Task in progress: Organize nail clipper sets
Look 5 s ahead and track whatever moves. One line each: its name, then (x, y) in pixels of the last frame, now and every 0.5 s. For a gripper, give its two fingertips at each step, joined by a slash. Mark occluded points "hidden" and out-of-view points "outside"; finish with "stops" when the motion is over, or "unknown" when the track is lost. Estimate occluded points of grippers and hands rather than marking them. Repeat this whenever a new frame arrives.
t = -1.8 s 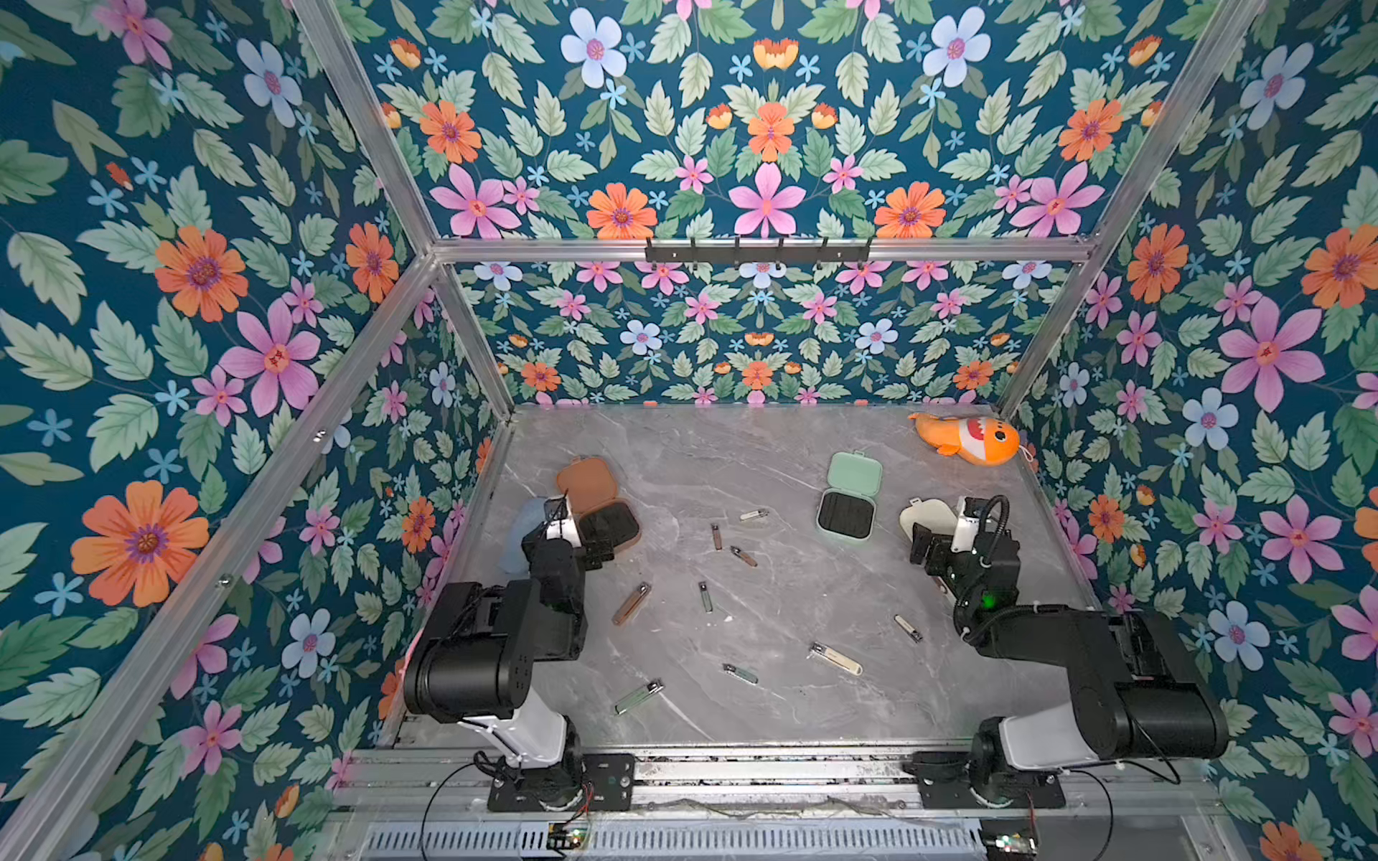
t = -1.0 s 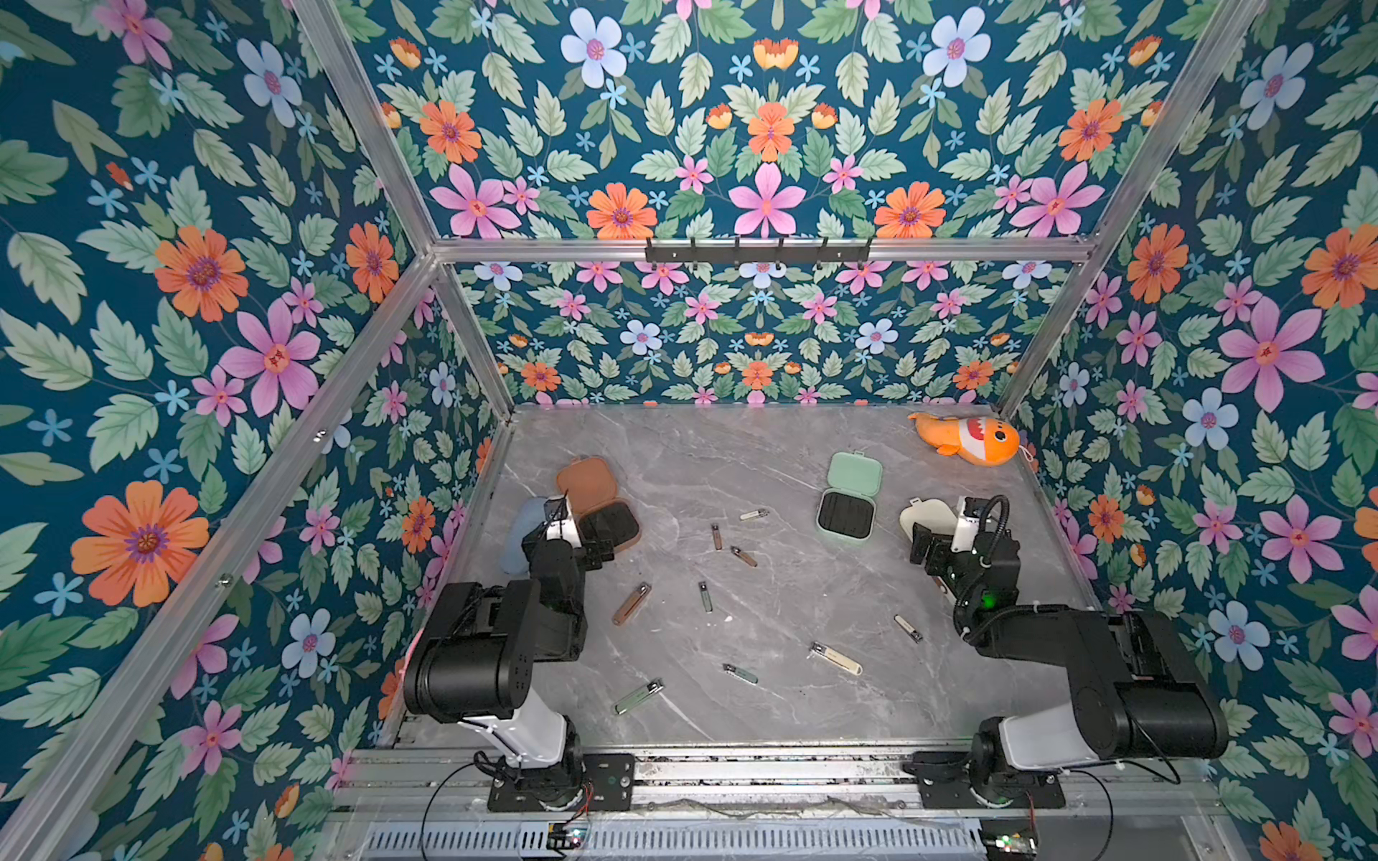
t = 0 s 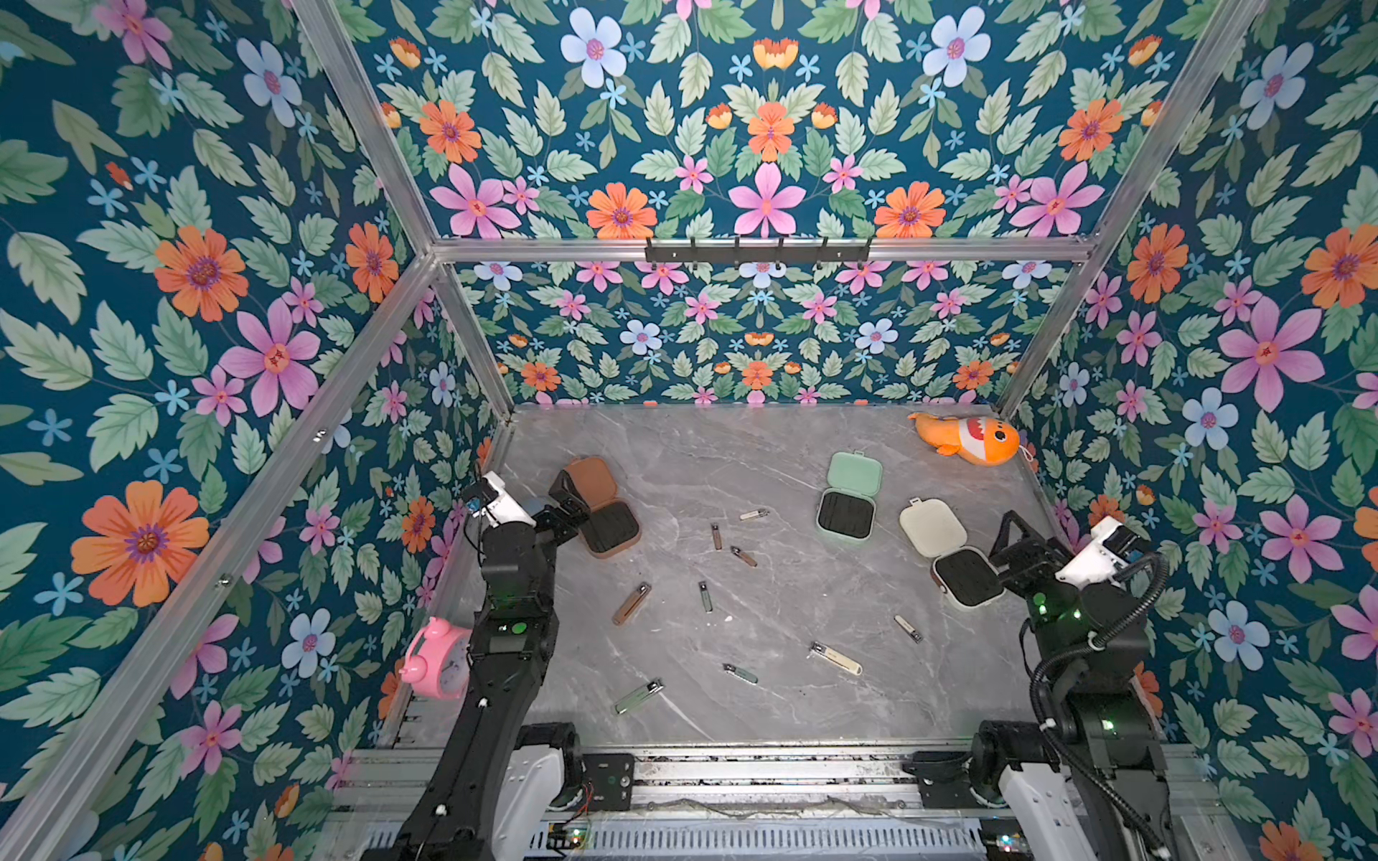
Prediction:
mint green clipper case: (848, 495) (848, 495) (848, 495) (848, 495) (848, 498) (848, 502) (818, 543) (799, 566) (790, 575) stops
robot's left gripper: (518, 502)/(564, 474) (634, 580)/(655, 565) (660, 573)/(681, 558) (660, 583)/(679, 569) (661, 587)/(679, 572) (662, 586)/(680, 571) (664, 568)/(681, 554) (657, 565)/(675, 551) (645, 568)/(664, 553) (576, 561)/(593, 539) (564, 571)/(577, 550)
robot's right gripper: (1006, 512)/(1044, 537) (914, 578)/(938, 594) (886, 522)/(912, 538) (866, 505)/(882, 513) (871, 521)/(881, 525) (872, 536)/(873, 536) (848, 583)/(849, 583) (831, 594)/(835, 593) (784, 595)/(805, 587) (673, 683)/(684, 677) (659, 709)/(665, 706)

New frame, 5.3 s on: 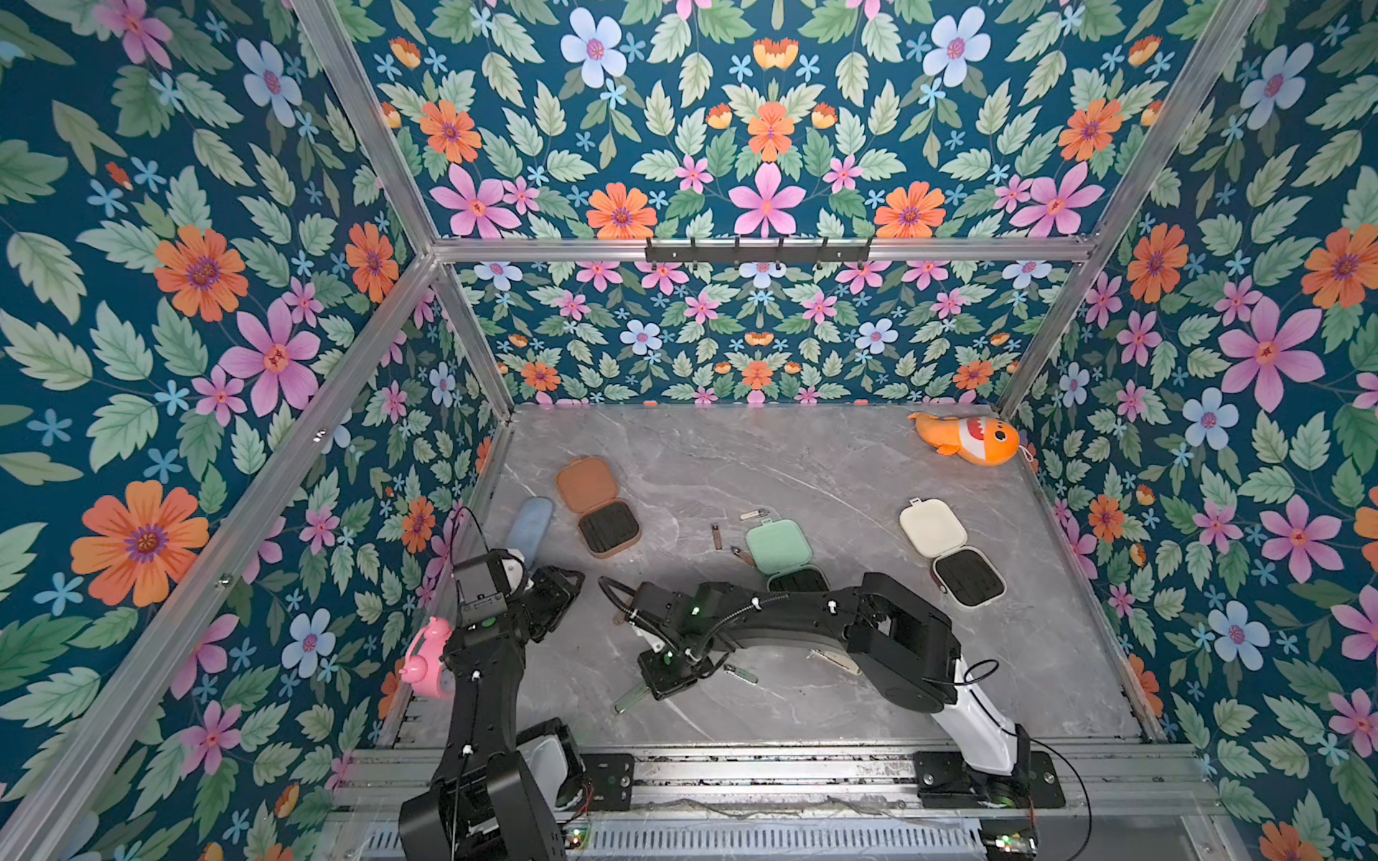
large green nail clipper: (637, 695) (618, 684) (618, 684) (618, 684) (624, 681) (658, 663) (689, 652) (689, 652) (689, 652) (689, 652) (707, 635)
robot's left gripper: (571, 592)/(583, 575) (592, 619)/(608, 598) (607, 643)/(633, 624) (604, 680)/(632, 665) (614, 677)/(628, 671) (655, 657)/(664, 654) (674, 645)/(699, 634) (617, 600)/(643, 582) (597, 602)/(620, 583) stops
robot's right gripper: (657, 691)/(661, 689) (636, 663)/(640, 661) (685, 668)/(705, 661) (690, 666)/(710, 658) (691, 665)/(709, 659) (719, 646)/(737, 641) (740, 638)/(754, 633) (697, 645)/(728, 635) (679, 652)/(707, 645) (682, 654)/(702, 648) (693, 651)/(700, 649)

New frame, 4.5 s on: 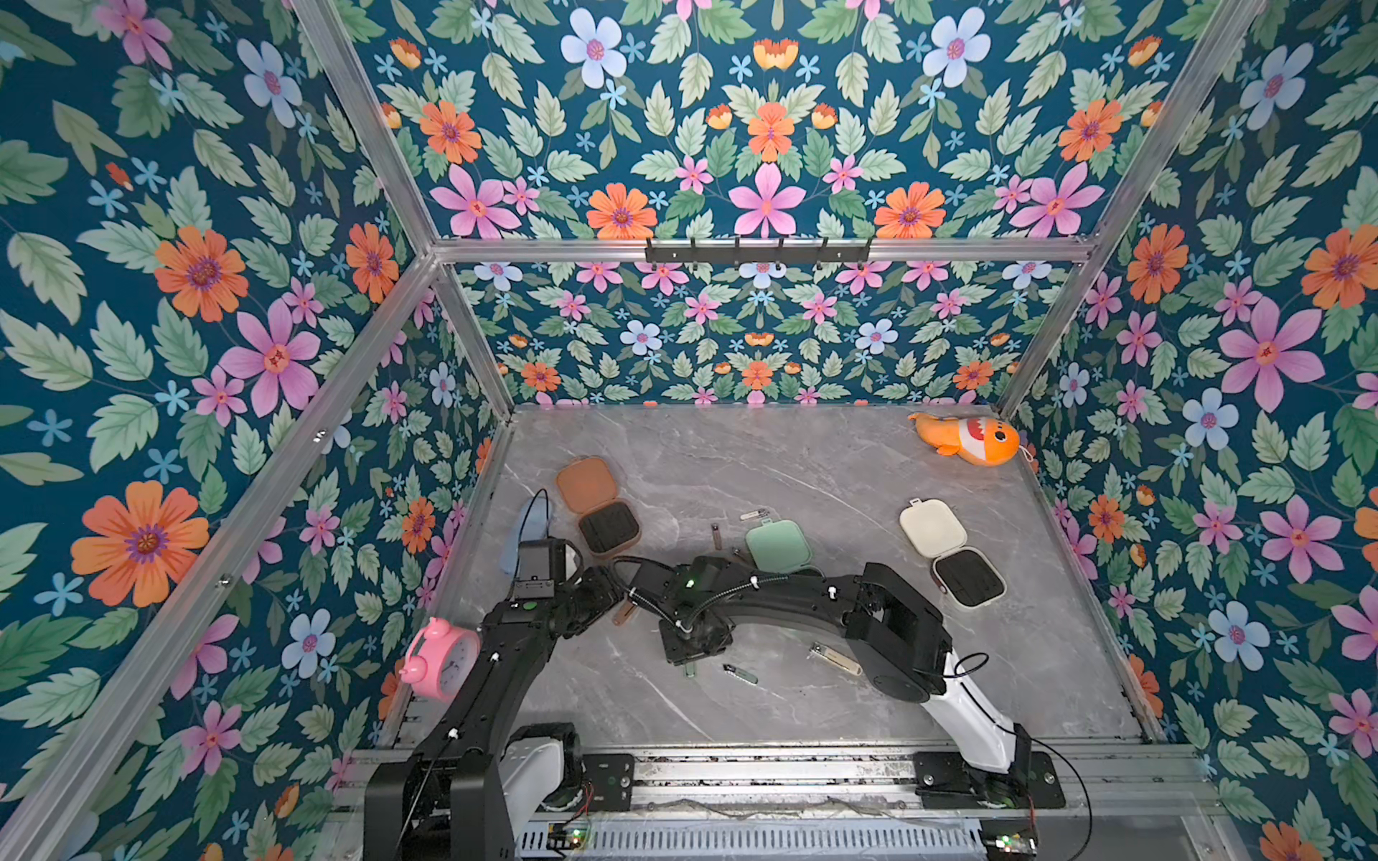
large green nail clipper: (689, 652) (707, 635) (726, 618) (799, 603) stops
robot's left gripper: (602, 602)/(624, 584) (605, 607)/(626, 589) (628, 599)/(650, 583) (713, 558)/(733, 546) (741, 522)/(759, 510) (768, 524)/(785, 512) (765, 538)/(780, 527) (765, 538)/(780, 528) (765, 537)/(780, 526) (768, 523)/(783, 512) (723, 517)/(739, 505)
robot's right gripper: (682, 654)/(702, 648) (693, 651)/(700, 649) (724, 615)/(733, 613) (795, 593)/(803, 591) (794, 590)/(801, 588) (796, 597)/(804, 595) (798, 601)/(805, 599) (796, 604)/(804, 602) (794, 602)/(811, 599) (792, 586)/(807, 583) (794, 594)/(800, 592)

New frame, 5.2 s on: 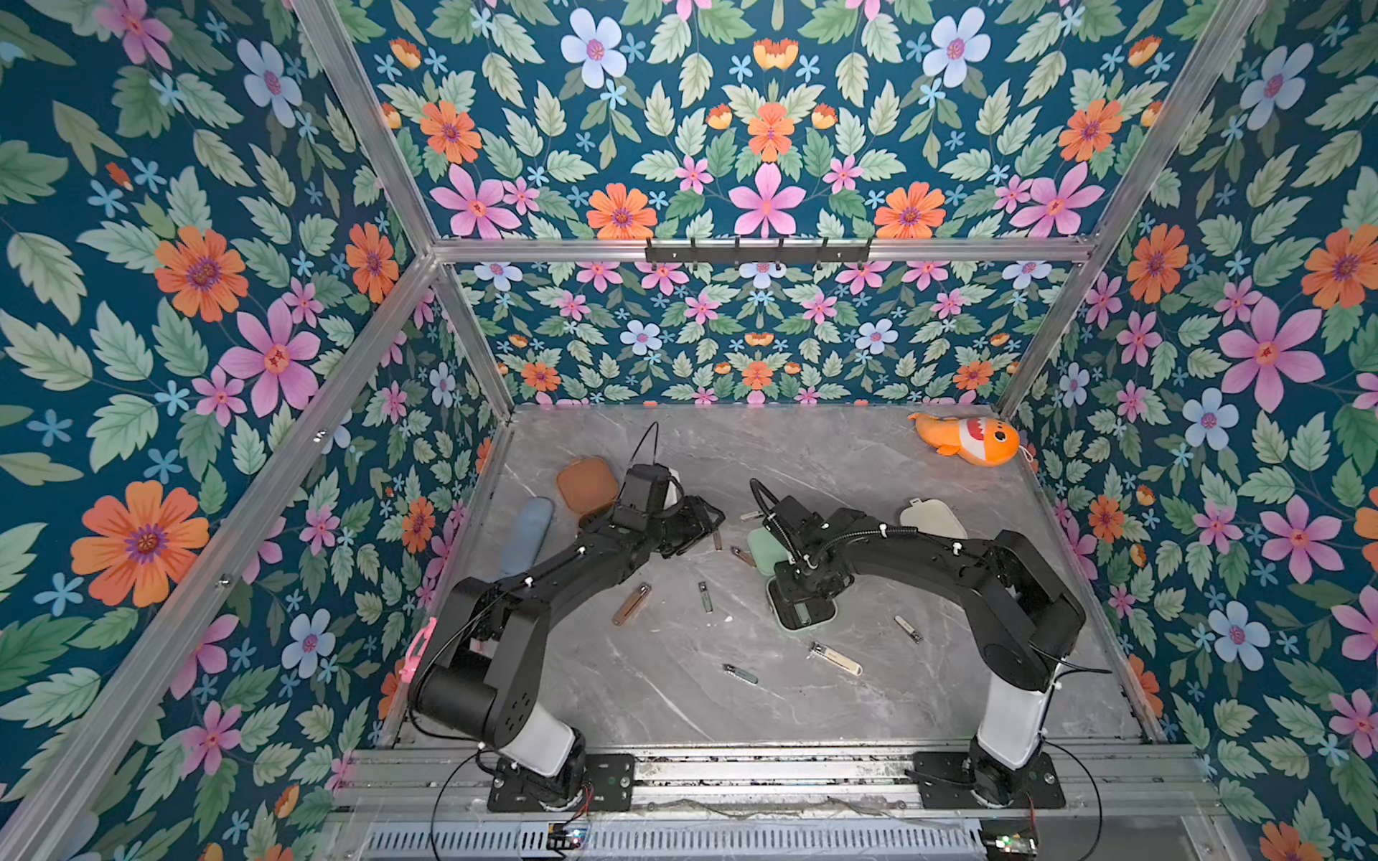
dark green nail clipper: (741, 674) (741, 674) (741, 674) (741, 674) (745, 672) (750, 667) hidden (814, 603) stops
robot's left gripper: (706, 527)/(723, 515) (660, 561)/(679, 547) (631, 584)/(651, 567) (629, 588)/(650, 571) (630, 594)/(650, 577) (632, 595)/(652, 578) (682, 560)/(703, 547) (762, 518)/(781, 508) (774, 531)/(791, 520) stops
robot's right gripper: (795, 594)/(799, 593) (774, 588)/(792, 584) (731, 645)/(755, 631) (730, 676)/(753, 659) (730, 671)/(745, 661) (737, 666)/(744, 661) (761, 620)/(768, 618) (818, 588)/(825, 587) (810, 583)/(816, 582) stops

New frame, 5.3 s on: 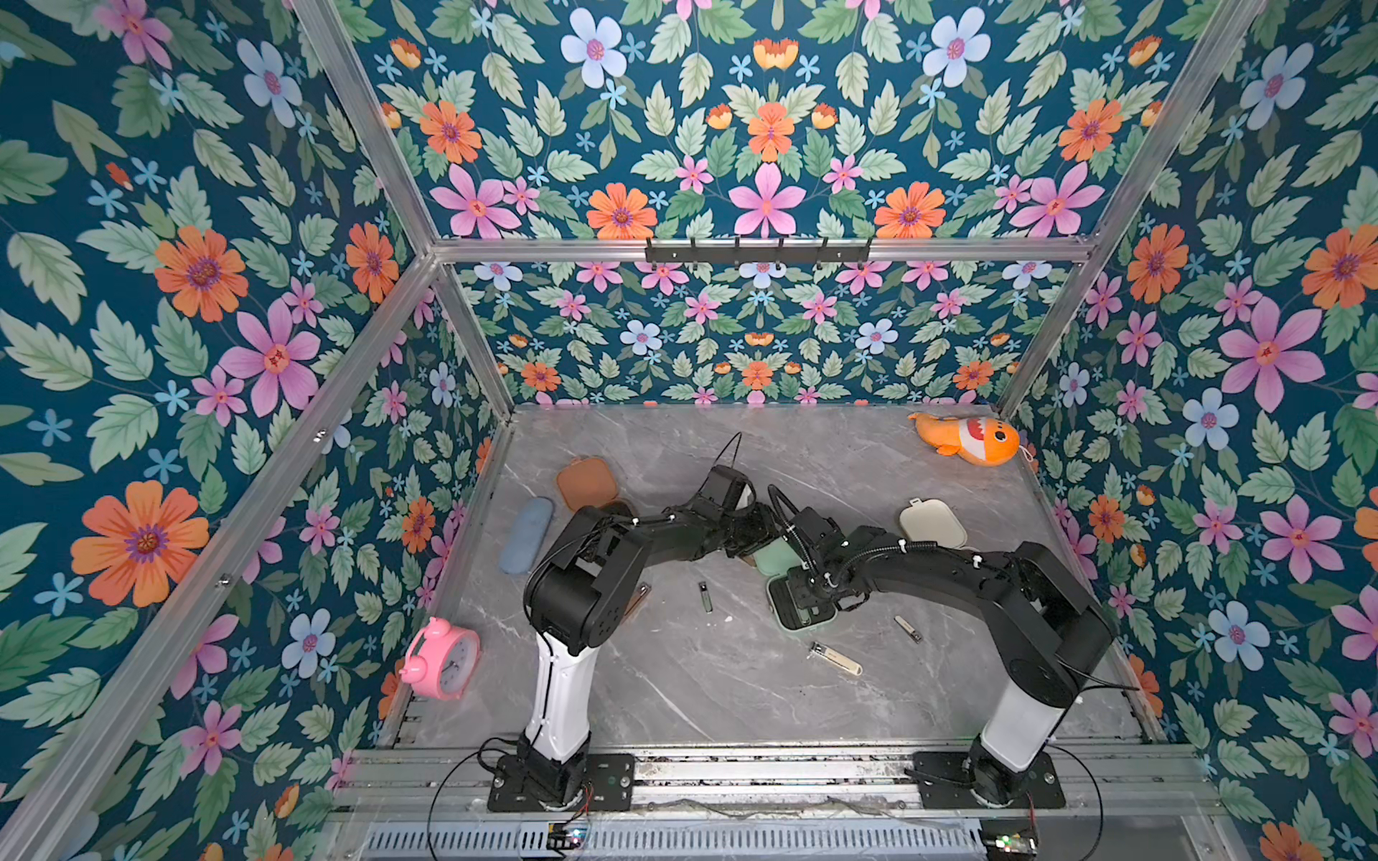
small green nail clipper: (704, 594) (704, 594) (704, 594) (704, 594) (704, 594) hidden (706, 596) (710, 596) (722, 593) (759, 591) (810, 594)
robot's left gripper: (770, 539)/(787, 529) (770, 539)/(787, 528) (770, 539)/(787, 529) (761, 494)/(778, 483) (645, 526)/(665, 512) (620, 570)/(641, 554) (617, 573)/(637, 557) (618, 577)/(638, 561) (620, 577)/(640, 561) (695, 535)/(716, 524) (766, 517)/(785, 508)
robot's right gripper: (805, 593)/(810, 592) (802, 593)/(814, 590) (796, 580)/(811, 577) (781, 575)/(798, 571) (712, 600)/(739, 590) (698, 605)/(722, 597) (701, 585)/(716, 581) (702, 586)/(711, 584) (707, 588)/(713, 586) (782, 574)/(788, 573) (813, 578)/(819, 577)

